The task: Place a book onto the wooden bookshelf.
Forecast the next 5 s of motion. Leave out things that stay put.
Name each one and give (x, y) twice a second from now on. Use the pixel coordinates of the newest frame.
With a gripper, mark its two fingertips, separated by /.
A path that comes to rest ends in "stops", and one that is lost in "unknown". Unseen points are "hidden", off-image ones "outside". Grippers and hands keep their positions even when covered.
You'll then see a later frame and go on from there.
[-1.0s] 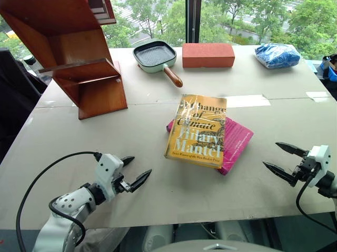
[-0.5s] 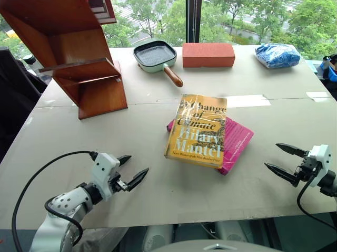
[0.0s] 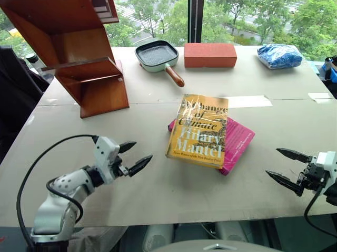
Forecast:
yellow book: (197, 131) (197, 131) (197, 131) (200, 99) (203, 59) (175, 28) (119, 29) (117, 27) (70, 36) (63, 44) (66, 47)
left gripper: (153, 155)/(137, 142) (172, 137)/(167, 138) (184, 142)/(180, 147) (182, 123)/(178, 125) (179, 97)/(175, 97) (148, 61)/(140, 54) (100, 47)/(94, 36) (99, 43)/(94, 30) (66, 46)/(62, 33) (61, 52)/(58, 39) (72, 59)/(61, 32)
right gripper: (265, 170)/(276, 149) (269, 177)/(279, 150) (269, 177)/(280, 150) (269, 161)/(279, 134) (270, 142)/(280, 115) (261, 114)/(271, 86) (241, 88)/(254, 61) (239, 85)/(252, 59) (240, 82)/(255, 55) (242, 74)/(255, 48) (242, 74)/(255, 49)

